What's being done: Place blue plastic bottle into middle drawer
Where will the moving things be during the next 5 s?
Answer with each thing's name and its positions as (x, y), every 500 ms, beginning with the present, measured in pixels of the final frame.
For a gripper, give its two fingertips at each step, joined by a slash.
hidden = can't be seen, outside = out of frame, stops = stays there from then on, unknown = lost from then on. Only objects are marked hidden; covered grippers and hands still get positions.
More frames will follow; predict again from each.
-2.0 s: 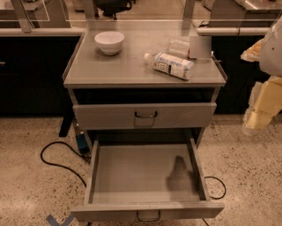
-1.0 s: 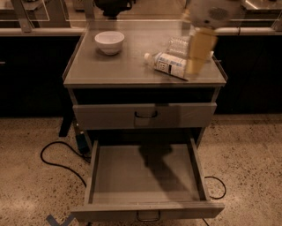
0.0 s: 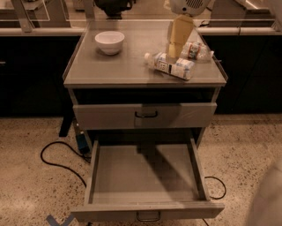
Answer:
plastic bottle with blue and white label: (171, 66) (171, 66) (171, 66) (170, 66) (170, 65) (168, 67) (166, 67) (168, 62) (178, 44) (188, 27) (191, 21)
robot gripper: (171, 61)/(165, 7) (170, 66)/(169, 24) (168, 66)/(170, 30) (163, 79)/(164, 43) (161, 86)/(163, 51) (160, 84)/(163, 55) (160, 83)/(162, 58) (162, 77)/(163, 56) (169, 62)/(171, 41) (176, 46)/(178, 26) (179, 41)/(180, 21)

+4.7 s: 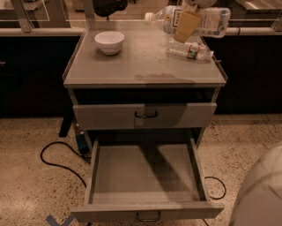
plastic bottle with blue and white label: (192, 21) (191, 22) (213, 29) (237, 37) (243, 39) (237, 67) (224, 103) (217, 118) (213, 125) (207, 141) (199, 148)
robot gripper: (179, 41)/(180, 21) (179, 41)/(180, 22) (199, 51)/(199, 27) (220, 62)/(219, 32) (226, 66)/(224, 34) (216, 90)/(218, 56) (201, 121)/(210, 87) (196, 134)/(205, 102) (193, 140)/(202, 112) (189, 153)/(198, 130) (183, 158)/(192, 137)

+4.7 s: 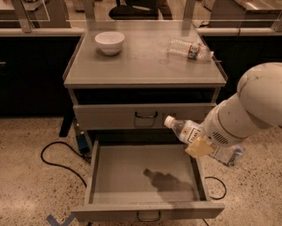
plastic bottle with blue and white label: (206, 141) (195, 151) (189, 170) (186, 194) (185, 202) (183, 201) (175, 196) (163, 177) (161, 173) (155, 171) (149, 175)
robot gripper: (189, 153)/(198, 130) (180, 161)/(189, 141) (176, 179)/(184, 160) (174, 202)/(182, 184) (173, 210)/(181, 193) (170, 209)/(179, 192) (165, 204)/(174, 188) (153, 185)/(162, 169) (151, 181)/(160, 166) (146, 178)/(155, 164) (140, 181)/(148, 167)

